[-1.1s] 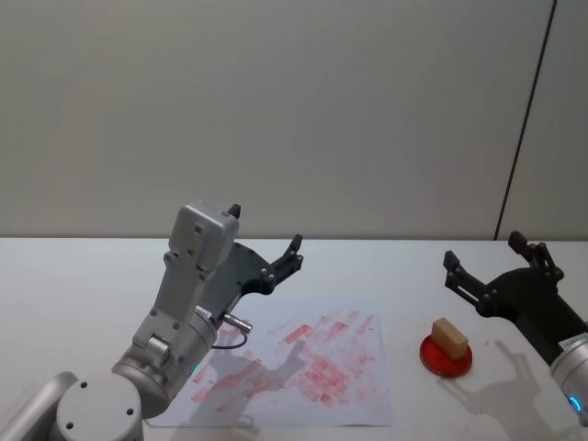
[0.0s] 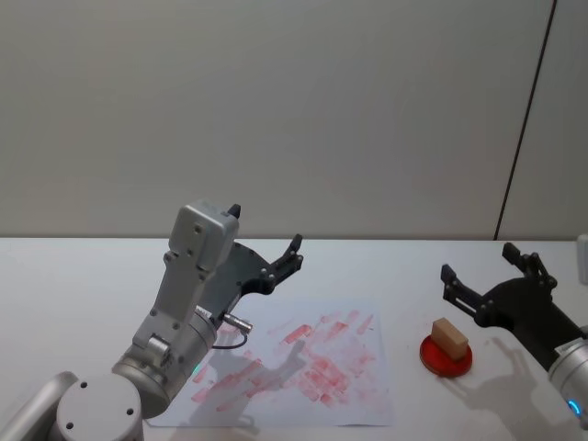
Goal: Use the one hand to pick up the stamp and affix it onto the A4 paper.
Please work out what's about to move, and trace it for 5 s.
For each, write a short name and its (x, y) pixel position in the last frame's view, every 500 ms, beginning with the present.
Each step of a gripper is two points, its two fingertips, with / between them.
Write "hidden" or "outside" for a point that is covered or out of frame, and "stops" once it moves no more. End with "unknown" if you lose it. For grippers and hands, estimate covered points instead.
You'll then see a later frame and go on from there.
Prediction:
wooden block stamp: (449, 339) (449, 339) (449, 339) (449, 339) (448, 334) (440, 327) (411, 331) (383, 355) (376, 371) (369, 387) (380, 376)
robot's right gripper: (448, 272)/(505, 250) (441, 303)/(493, 279) (435, 335)/(484, 311) (432, 345)/(470, 326) (441, 341)/(456, 333) (437, 326)/(448, 320) (406, 333)/(416, 326) (376, 362)/(386, 353) (363, 386)/(372, 377) (362, 400)/(371, 390) (364, 401)/(373, 391)

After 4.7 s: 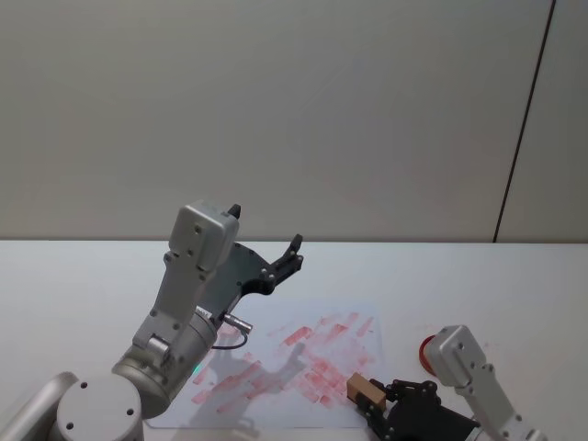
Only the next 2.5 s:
wooden block stamp: (366, 393) (389, 365) (412, 337) (433, 323) (444, 331) (445, 337)
robot's right gripper: (363, 402)/(372, 392) (370, 384)/(379, 375) (402, 332)/(413, 325) (432, 326)/(442, 319) (440, 332)/(450, 325) (434, 339)/(458, 323)

